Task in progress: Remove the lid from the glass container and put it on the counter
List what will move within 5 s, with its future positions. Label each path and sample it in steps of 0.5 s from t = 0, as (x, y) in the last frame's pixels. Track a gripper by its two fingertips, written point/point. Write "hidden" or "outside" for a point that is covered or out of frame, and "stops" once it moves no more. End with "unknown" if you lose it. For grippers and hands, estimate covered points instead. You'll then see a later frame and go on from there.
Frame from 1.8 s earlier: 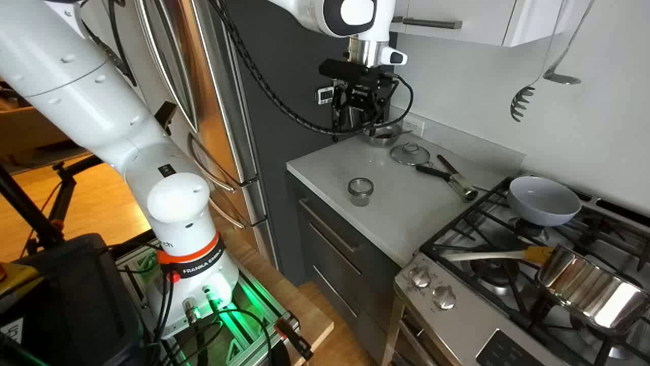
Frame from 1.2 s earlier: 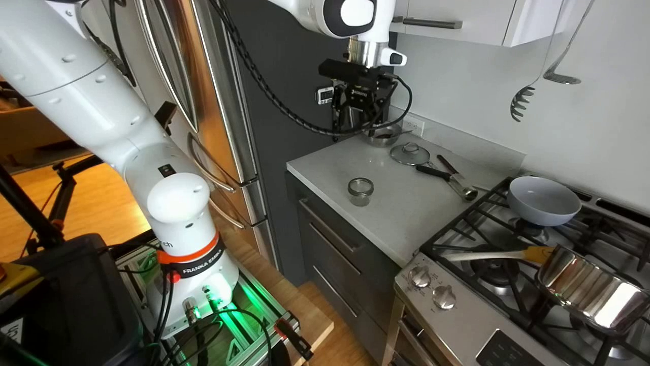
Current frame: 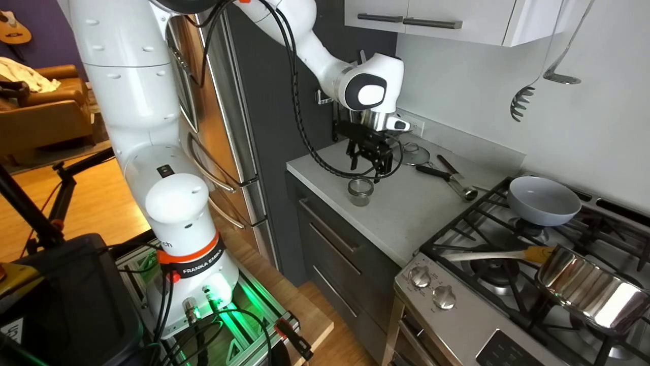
gripper: (376, 183)/(355, 171) (378, 184)/(357, 171) (378, 192)/(358, 179) (375, 198)/(356, 185) (373, 198)/(361, 190) (376, 198)/(361, 187) (372, 197)/(363, 190) stops

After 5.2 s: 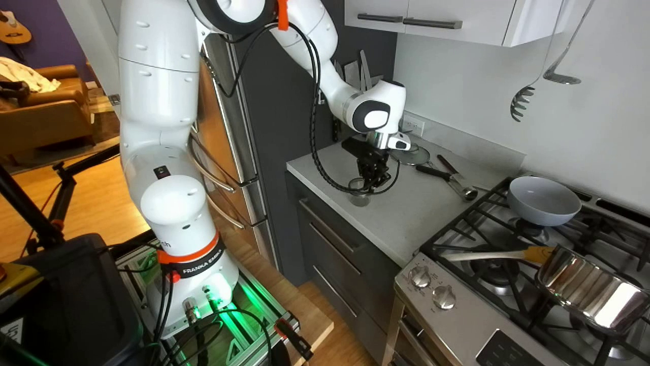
metal jar lid ring: (361, 186) (361, 186) (361, 185) (361, 185) (361, 184) (362, 182) (363, 179) (371, 173) (381, 171) (388, 177) (392, 188)
gripper: (371, 194)/(366, 190) (370, 194)/(367, 192) (370, 193)/(368, 191) (371, 192)/(369, 190) (371, 191)/(369, 190) (372, 190)/(370, 189) (373, 186)/(371, 185) (379, 181)/(377, 179) (396, 174)/(394, 172) (398, 181)/(397, 180) (400, 196)/(399, 195)

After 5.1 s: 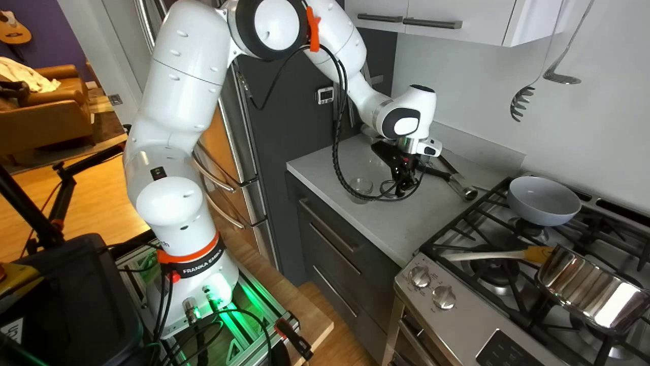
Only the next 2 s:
gripper: (401, 197)/(399, 195) (402, 200)/(401, 199) (404, 203)/(400, 198) (408, 189)/(396, 176) (397, 172)/(383, 159)

